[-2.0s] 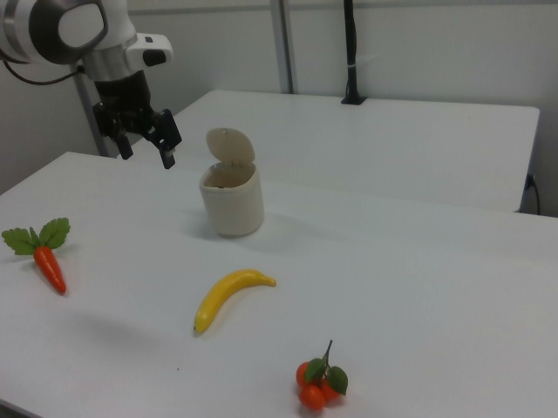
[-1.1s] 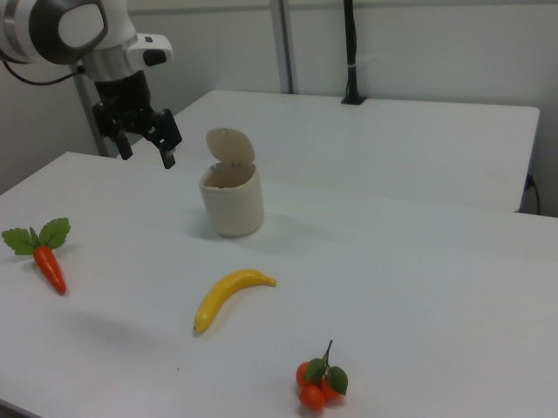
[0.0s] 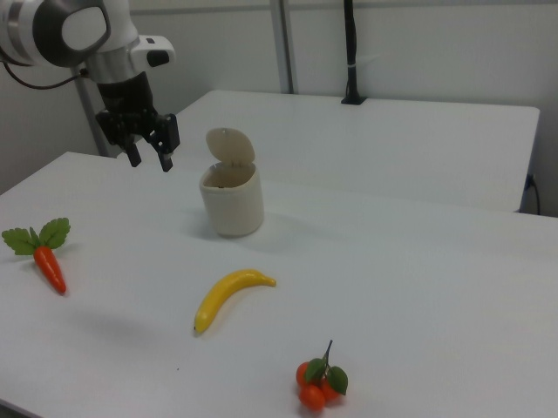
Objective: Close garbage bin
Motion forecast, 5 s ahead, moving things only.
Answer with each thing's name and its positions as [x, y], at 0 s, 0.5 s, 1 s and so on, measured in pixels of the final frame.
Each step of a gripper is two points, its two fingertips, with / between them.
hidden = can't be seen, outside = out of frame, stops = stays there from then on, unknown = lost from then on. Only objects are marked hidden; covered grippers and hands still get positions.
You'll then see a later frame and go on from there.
gripper: [168, 167]/[139, 163] [159, 166]/[155, 165] [153, 164]/[153, 164] [177, 143]/[177, 143] [201, 118]/[200, 118] [210, 113]/[210, 112] [220, 101]/[219, 100] [226, 110]/[226, 110] [229, 117]/[229, 117] [231, 121]/[230, 121] [230, 130]/[230, 130]

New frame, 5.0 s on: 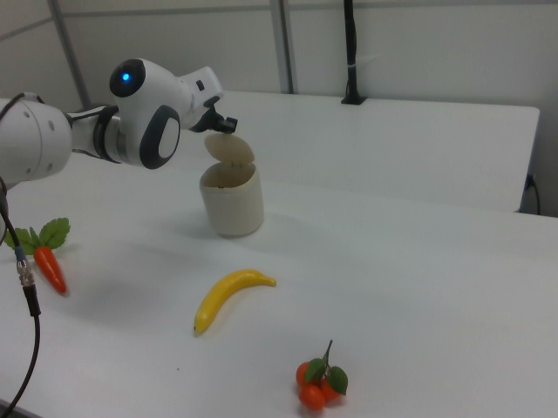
gripper: [230, 131]/[229, 131] [226, 142]/[225, 142] [225, 166]/[225, 166] [223, 180]/[223, 180] stops

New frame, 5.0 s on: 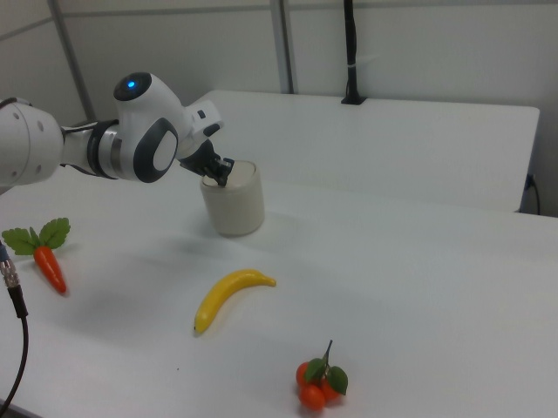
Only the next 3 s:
gripper: [225, 181]/[224, 181] [226, 180]/[226, 180] [225, 172]/[225, 172] [213, 165]/[200, 163] [186, 166]/[149, 159] [162, 166]/[123, 157] [167, 167]/[129, 158]

